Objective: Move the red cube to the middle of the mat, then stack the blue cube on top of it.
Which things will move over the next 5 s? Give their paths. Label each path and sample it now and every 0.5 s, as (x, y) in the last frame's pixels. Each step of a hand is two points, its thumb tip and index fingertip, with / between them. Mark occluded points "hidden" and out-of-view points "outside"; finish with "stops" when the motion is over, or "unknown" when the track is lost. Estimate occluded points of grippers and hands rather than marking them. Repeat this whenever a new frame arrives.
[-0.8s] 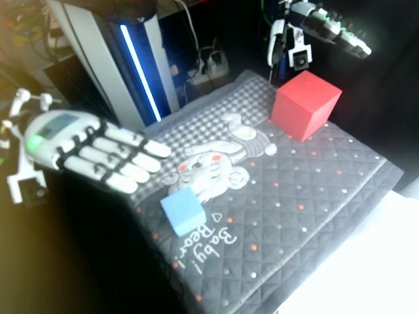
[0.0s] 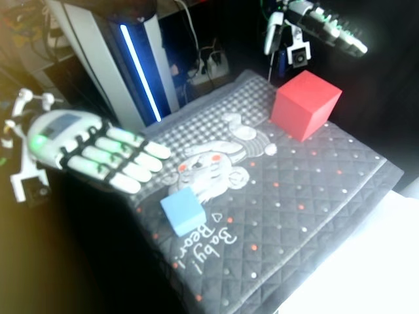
red cube: (305, 105) (305, 105) (305, 105) (300, 101) (280, 96) (267, 113) (254, 130) (246, 141) stops
light blue cube: (183, 211) (183, 211) (183, 211) (183, 211) (183, 211) (183, 211) (183, 211) (183, 211) (184, 209) (185, 188) (202, 144)
left robot hand: (136, 145)/(169, 154) (139, 146)/(171, 156) (141, 148)/(173, 159) (143, 149)/(175, 161) (140, 152)/(171, 165) (140, 155)/(171, 168) (140, 157)/(171, 170) (153, 169)/(187, 189) (169, 186)/(203, 205) (173, 172)/(207, 181) (187, 126)/(223, 123)
right robot hand: (267, 53)/(360, 54) (270, 72)/(349, 74) (273, 91)/(338, 95) (269, 95)/(324, 103) (249, 72)/(292, 89) (244, 75)/(307, 99) (239, 79)/(322, 110) (246, 78)/(339, 102) (257, 73)/(350, 86) (261, 71)/(354, 82) (264, 71)/(356, 81)

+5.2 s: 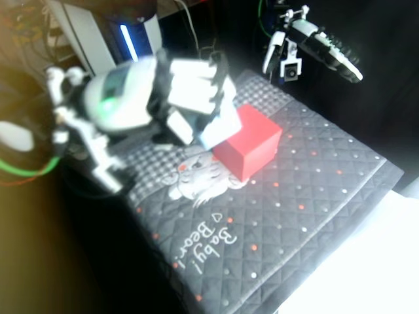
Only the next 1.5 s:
light blue cube: (213, 122) (229, 118) (238, 115) (238, 115)
left robot hand: (196, 105)/(232, 95) (210, 103)/(246, 101) (217, 98)/(256, 101) (214, 90)/(259, 93)
right robot hand: (264, 72)/(356, 80) (269, 74)/(358, 81) (275, 76)/(360, 81) (282, 75)/(361, 79)

